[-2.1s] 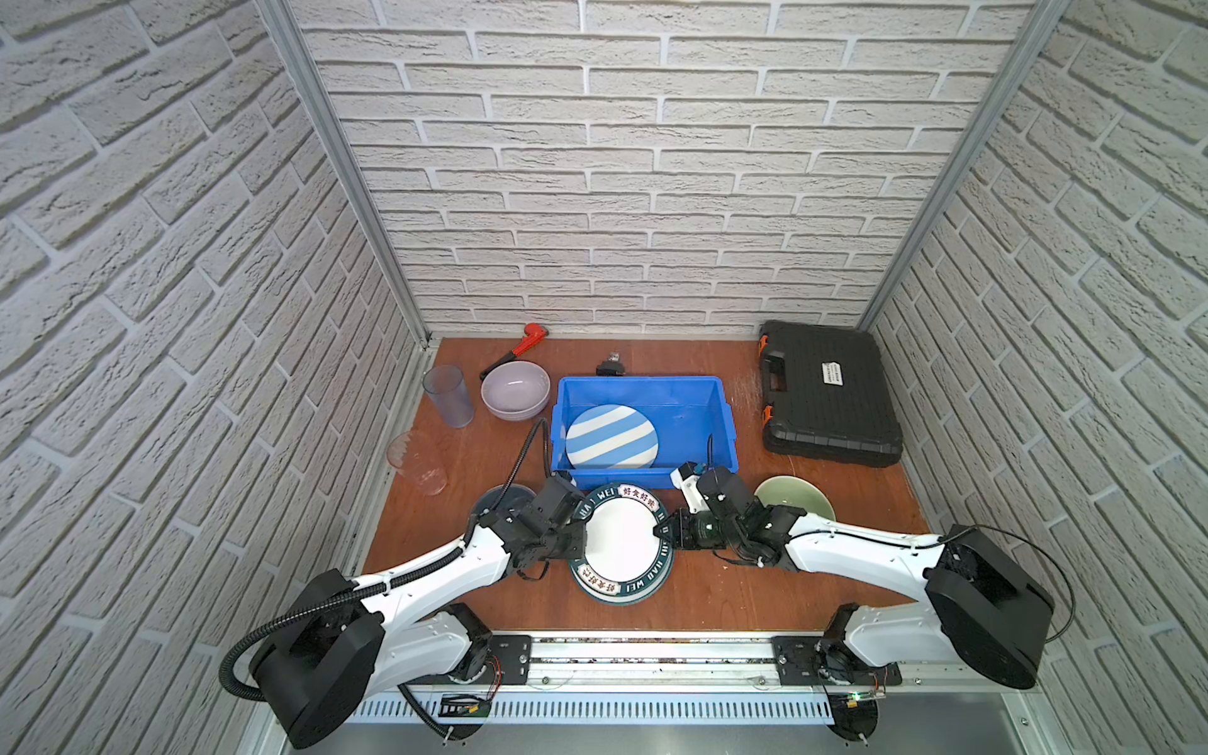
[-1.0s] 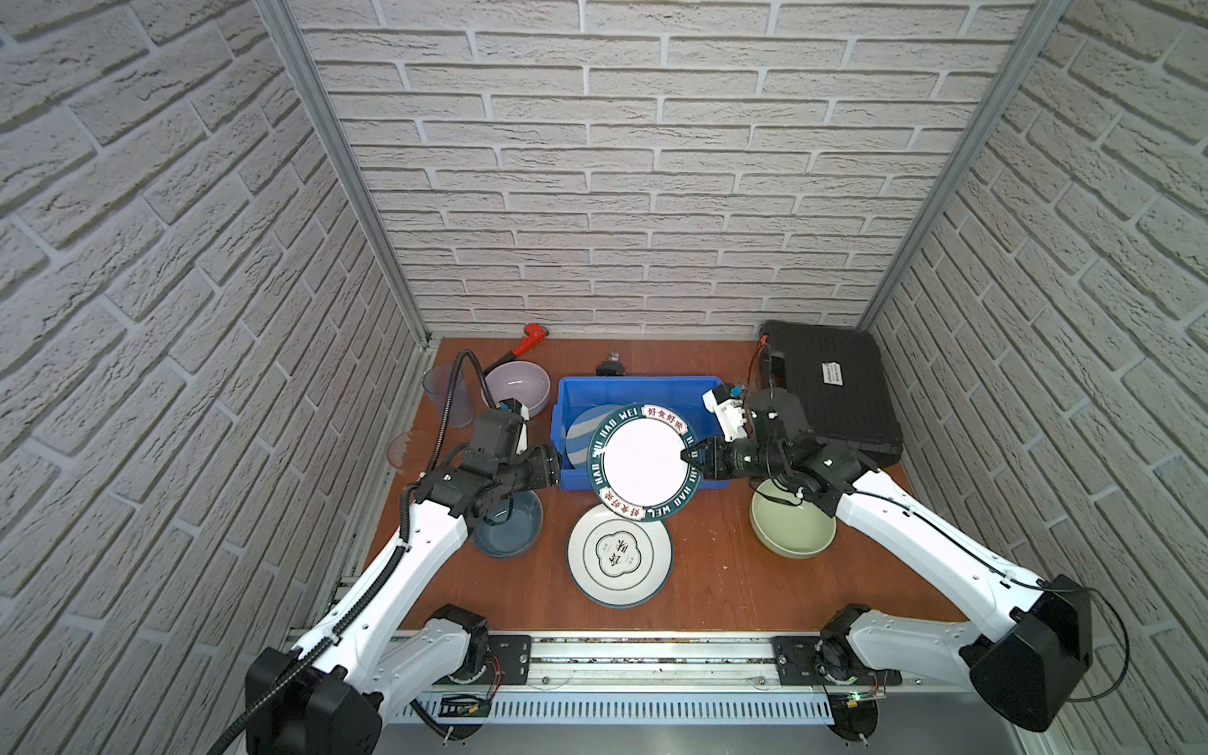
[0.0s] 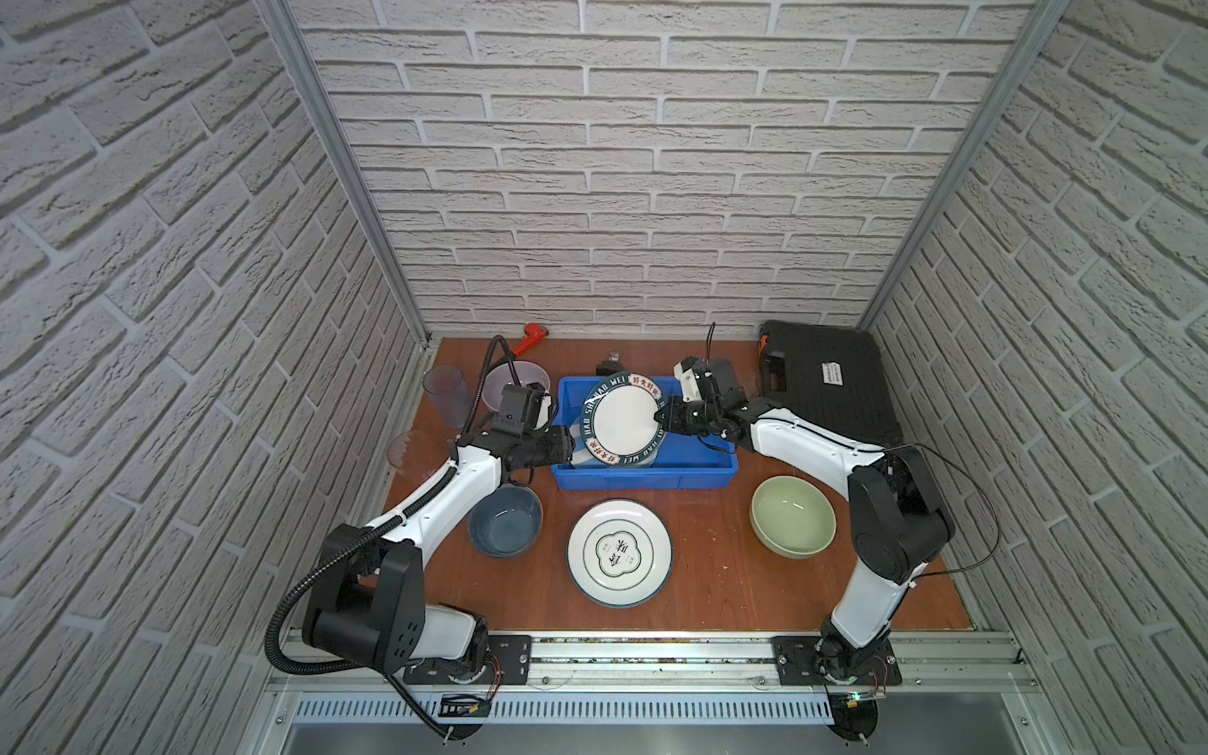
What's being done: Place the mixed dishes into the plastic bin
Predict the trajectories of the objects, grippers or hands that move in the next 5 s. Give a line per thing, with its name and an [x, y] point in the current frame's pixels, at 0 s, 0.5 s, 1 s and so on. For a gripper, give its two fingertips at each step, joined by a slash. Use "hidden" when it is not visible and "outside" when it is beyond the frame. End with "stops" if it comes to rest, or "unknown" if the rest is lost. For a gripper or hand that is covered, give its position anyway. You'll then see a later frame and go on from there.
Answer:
robot's left gripper: [550, 449]/[573, 443] [552, 450]/[575, 444] [553, 449]/[575, 443] [552, 448]/[575, 442] [549, 446]/[573, 440] [547, 463]/[572, 458] [558, 515]/[579, 513] [566, 538]/[581, 537] [569, 547]/[580, 546] stops
robot's right gripper: [656, 416]/[658, 416] [648, 425]/[650, 425] [641, 426]/[649, 429] [644, 432]/[655, 434] [645, 440]/[658, 442] [652, 422]/[668, 422] [666, 486]/[678, 482] [682, 539]/[692, 536] [667, 548]/[676, 546] stops

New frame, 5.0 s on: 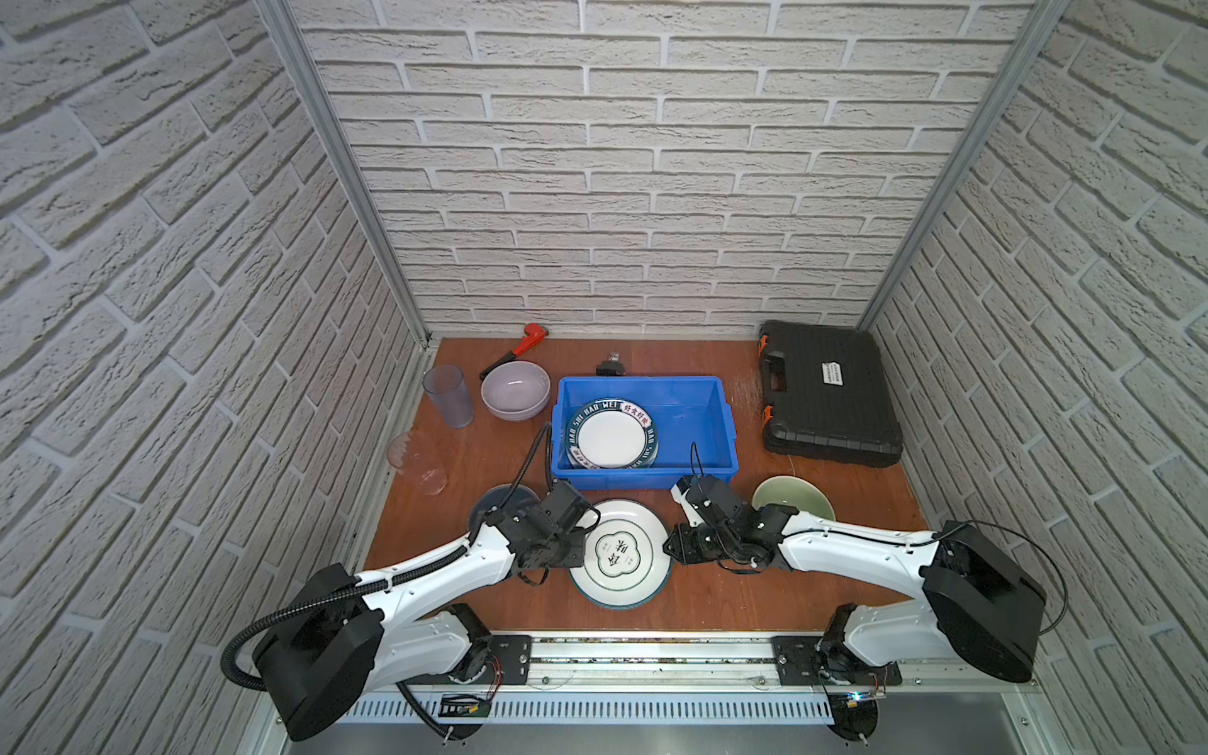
white plate with thin dark outlines: [619, 553] [619, 553] [619, 553] [619, 553] [622, 549] [624, 544] [627, 540] [636, 494] [631, 457] [615, 426] [606, 410]
robot's left gripper: [569, 551]/[578, 551] [569, 551]/[579, 550] [569, 550]/[581, 549] [570, 549]/[582, 548] [571, 548]/[587, 545] [576, 545]/[591, 542] [581, 539]/[599, 536] [567, 494]/[592, 490] [534, 448]/[555, 441] [540, 442]/[558, 436] [545, 442]/[560, 437]
robot's right gripper: [664, 551]/[671, 550] [662, 548]/[669, 547] [661, 549]/[668, 549] [661, 550]/[668, 550] [661, 543]/[668, 543] [653, 541]/[660, 541] [658, 536]/[660, 536] [665, 508]/[667, 507] [664, 419]/[666, 419] [637, 407]/[639, 407] [633, 408]/[635, 408]

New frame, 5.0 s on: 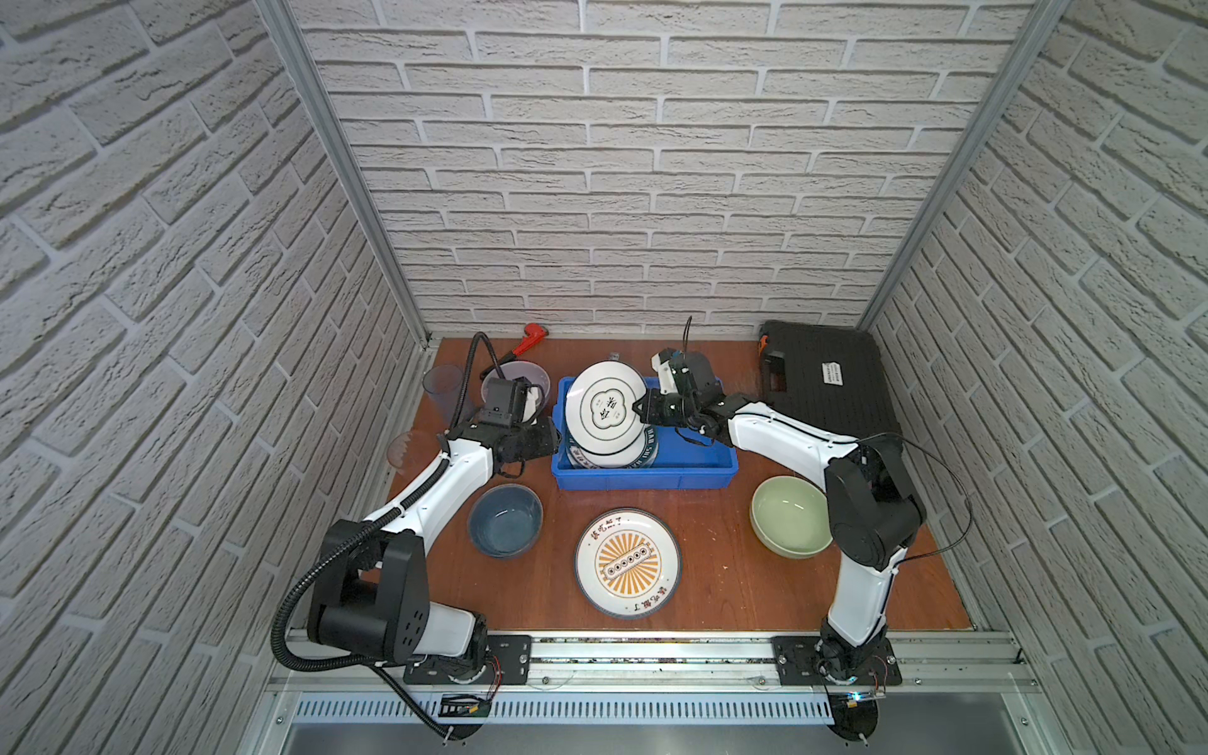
white plate with thin dark outlines: [606, 410] [608, 415] [611, 422] [613, 430] stops
robot's left gripper: [545, 442]/[560, 437] [547, 443]/[561, 438] [548, 444]/[563, 439] [549, 444]/[563, 439] [551, 445]/[565, 440] [549, 443]/[565, 438] [545, 450]/[571, 445] [562, 505]/[588, 506] [571, 553]/[587, 553] [563, 571]/[576, 570] [574, 570]/[580, 570]
robot's right gripper: [633, 407]/[635, 407] [633, 414]/[635, 415] [630, 421]/[638, 423] [636, 434]/[650, 435] [636, 434]/[657, 434] [635, 433]/[660, 431] [640, 423]/[671, 414] [677, 486]/[703, 477] [683, 544]/[706, 540] [666, 556]/[687, 554] [653, 553]/[668, 554]

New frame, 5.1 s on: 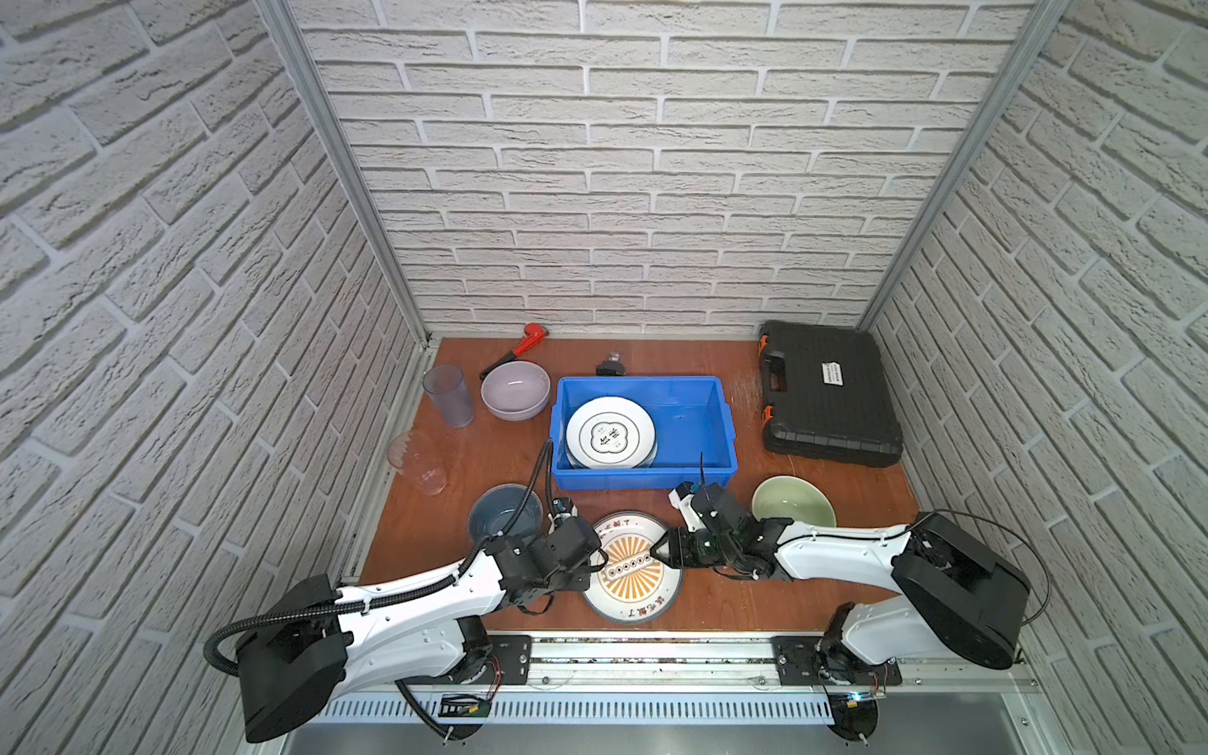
plate with orange sunburst: [630, 566] [634, 570] [646, 559] [639, 514] [643, 463] [639, 429] [616, 422] [603, 421] [606, 424] [613, 426] [615, 432]
robot's left gripper: [576, 568]/[580, 568] [581, 568]/[584, 568] [580, 532]/[597, 531] [528, 493]/[558, 490] [521, 470]/[549, 466] [526, 460]/[554, 456] [533, 455]/[560, 451] [540, 455]/[564, 451] stops
robot's right gripper: [651, 554]/[666, 554] [653, 553]/[657, 552] [664, 538]/[666, 537] [658, 490]/[660, 489] [664, 439]/[668, 438] [660, 411]/[663, 410] [639, 399]/[642, 399] [623, 404]/[625, 404] [618, 407]/[629, 407] [623, 414]/[642, 413] [630, 427]/[653, 424]

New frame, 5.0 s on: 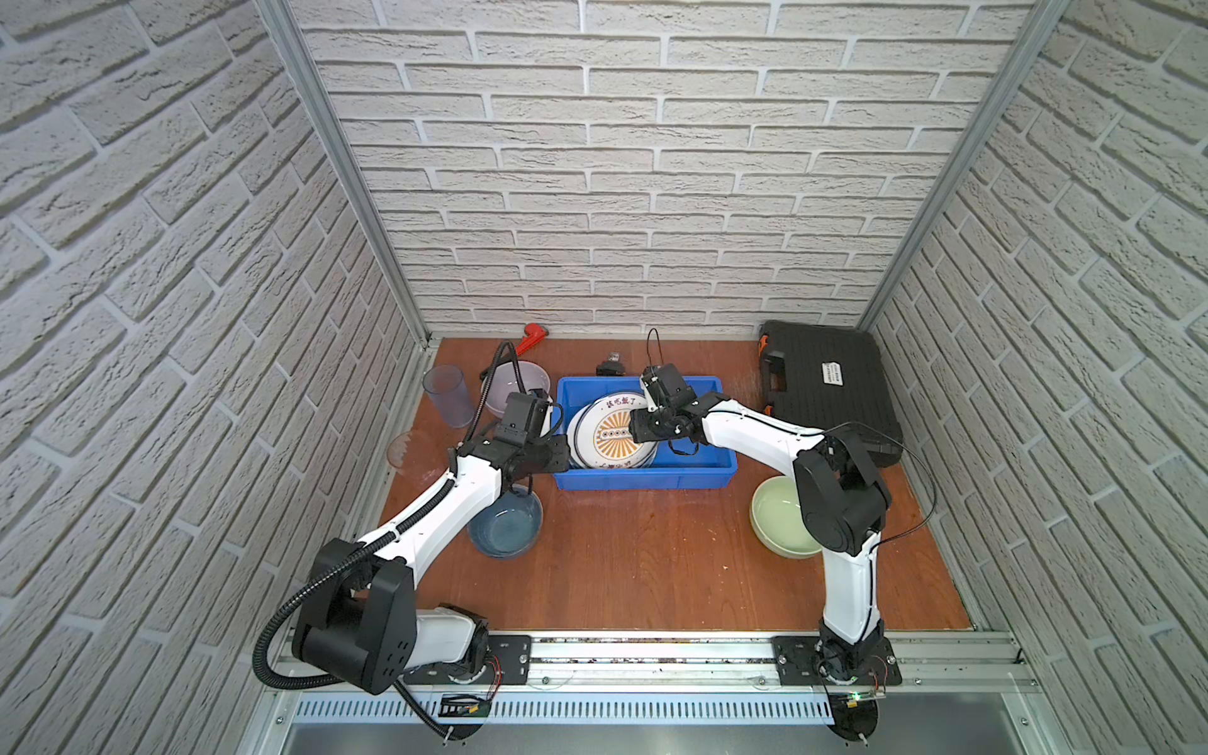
light green bowl: [793, 517] [793, 517] [793, 517] [793, 517] [793, 517] [793, 517] [786, 510] [780, 502] [789, 489] [797, 470] [746, 427]
robot's left gripper: [545, 454]/[568, 451] [546, 454]/[568, 451] [544, 452]/[567, 448] [540, 446]/[565, 442] [529, 441]/[564, 437] [520, 437]/[558, 432] [518, 436]/[555, 429] [519, 435]/[556, 429] [520, 435]/[558, 428] [521, 435]/[558, 429] [527, 443]/[560, 436]
robot's right gripper: [631, 428]/[654, 425] [630, 429]/[656, 425] [638, 428]/[662, 423] [720, 455]/[746, 450] [810, 495]/[844, 502] [818, 505]/[845, 517] [814, 517]/[833, 527] [810, 523]/[815, 526] [824, 525]/[828, 527] [832, 484]/[837, 486] [778, 431]/[783, 432]

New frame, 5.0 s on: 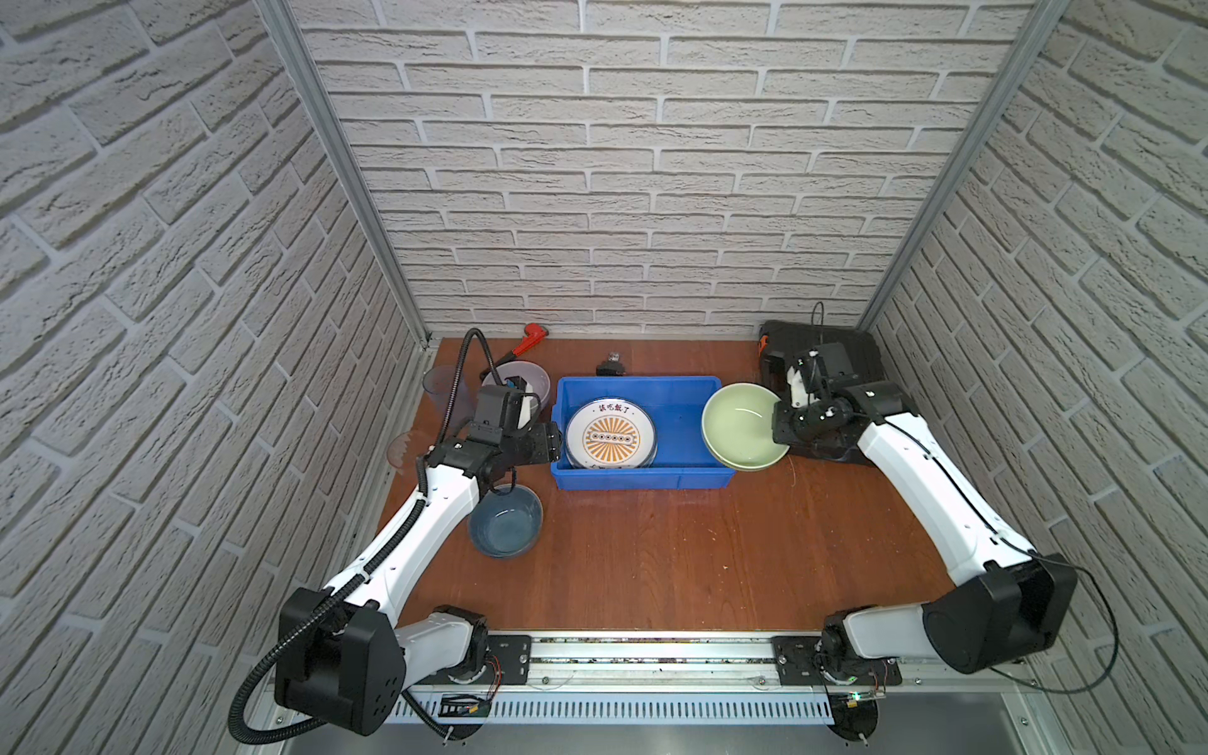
light green bowl: [746, 427] [657, 406] [611, 416] stops
robot's left gripper: [527, 443]/[560, 436] [527, 446]/[559, 438] [525, 448]/[557, 440] [526, 448]/[558, 440] [526, 448]/[558, 440] [527, 449]/[559, 441] [521, 448]/[551, 439] [496, 421]/[523, 412] [490, 412]/[512, 407] stops
robot's right gripper: [778, 431]/[783, 432] [686, 405]/[690, 405] [639, 412]/[643, 412] [640, 417]/[643, 417] [639, 419]/[644, 418] [633, 413]/[641, 413] [630, 410]/[651, 407] [648, 397]/[678, 391] [668, 431]/[699, 424] [671, 444]/[701, 436] [671, 445]/[700, 438]

